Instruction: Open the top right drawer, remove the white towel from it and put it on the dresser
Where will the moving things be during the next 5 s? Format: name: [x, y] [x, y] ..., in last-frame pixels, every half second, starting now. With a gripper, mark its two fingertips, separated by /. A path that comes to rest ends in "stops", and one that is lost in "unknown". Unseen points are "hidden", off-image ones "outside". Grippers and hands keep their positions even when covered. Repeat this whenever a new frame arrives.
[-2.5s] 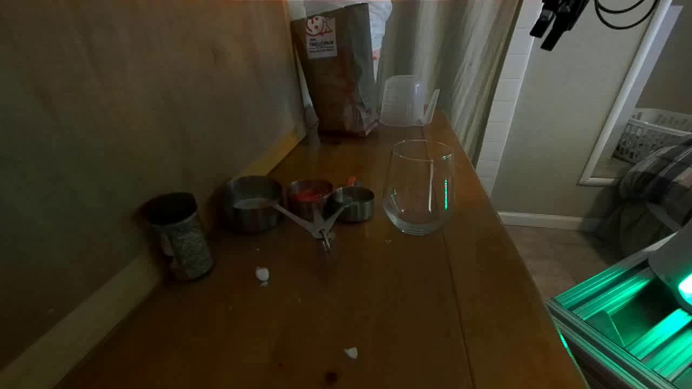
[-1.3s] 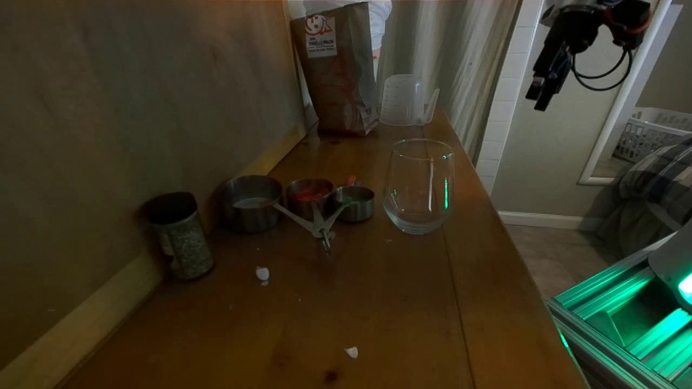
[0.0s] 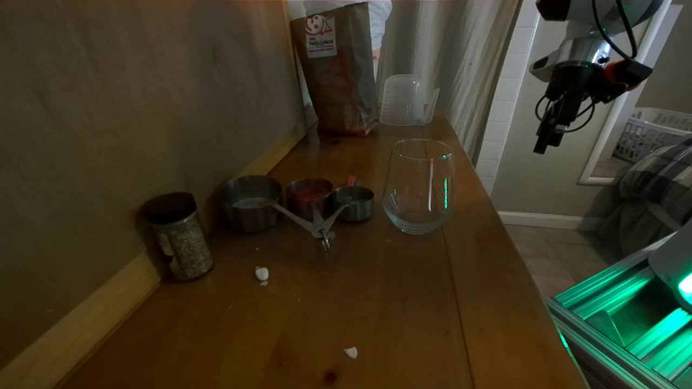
gripper: [541, 153]/[553, 147] [517, 182]/[535, 177] [495, 187]/[511, 190] [495, 188]/[511, 191] [479, 188]/[499, 193] [465, 187]/[479, 194] [458, 194]/[469, 202] [451, 196]/[460, 205] [442, 196]/[450, 206] [438, 198]/[446, 207] [435, 200]/[440, 206]

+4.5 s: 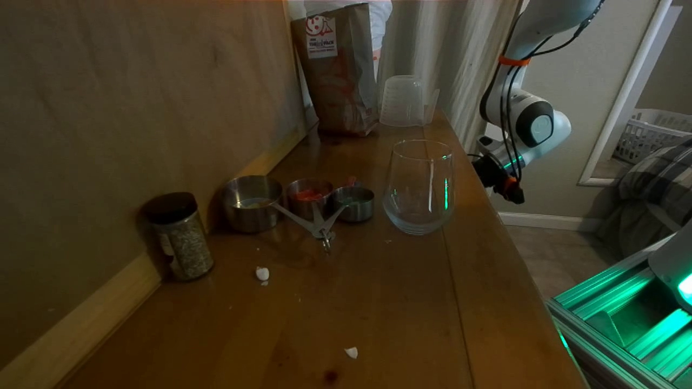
gripper: [438, 198]/[446, 207] [435, 200]/[440, 206] [435, 200]/[439, 205] [436, 200]/[440, 205] [445, 200]/[449, 205] [464, 201]/[468, 206] [480, 202]/[485, 207] [492, 203]/[498, 208] [496, 203]/[502, 209] [504, 187]/[512, 196] [504, 170]/[514, 182]

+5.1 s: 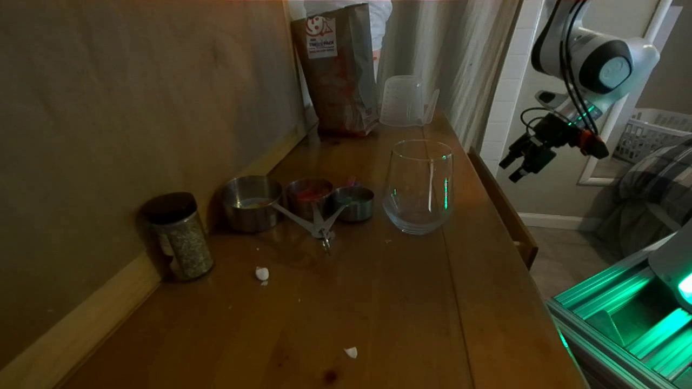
gripper: [503, 169]/[512, 181] [499, 156]/[511, 171] [487, 161]/[500, 177] [484, 168]/[497, 185] [477, 180]/[489, 199] [476, 189]/[487, 207] [474, 198]/[485, 216] [471, 204]/[482, 221] [469, 206]/[480, 223] [471, 210]/[483, 228] [472, 217]/[479, 228]

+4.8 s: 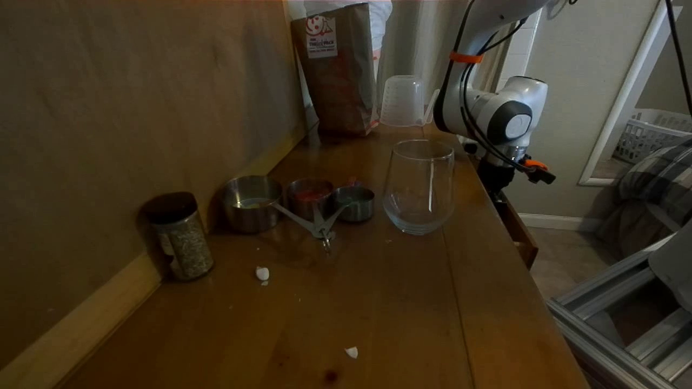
white towel: hidden hidden hidden [483, 207] [487, 192] [489, 180] [488, 168] [486, 162] [488, 152] [480, 129] [471, 122]
gripper: [472, 215]/[481, 229] [473, 221]/[476, 226] [474, 219]/[475, 220] [478, 197]/[479, 198] [486, 174]/[487, 175] [494, 157]/[494, 158] [492, 137]/[492, 138] [490, 131]/[491, 132] [496, 114]/[496, 116] [488, 89]/[489, 90] [474, 81]/[474, 83]

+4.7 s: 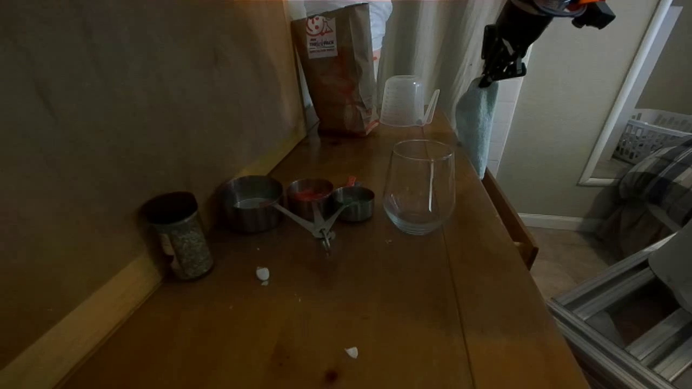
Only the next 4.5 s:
white towel: [475, 122] [468, 121] [460, 120] [451, 120] [442, 122] [433, 126] [421, 145] [414, 153] stops
gripper: [481, 83]/[482, 84] [469, 81]/[470, 83] [453, 74]/[454, 76] [441, 83]/[442, 85] [424, 85]/[424, 87] [427, 75]/[428, 81] [445, 54]/[451, 75] [473, 49]/[482, 76] [474, 50]/[482, 77] [506, 55]/[510, 81]

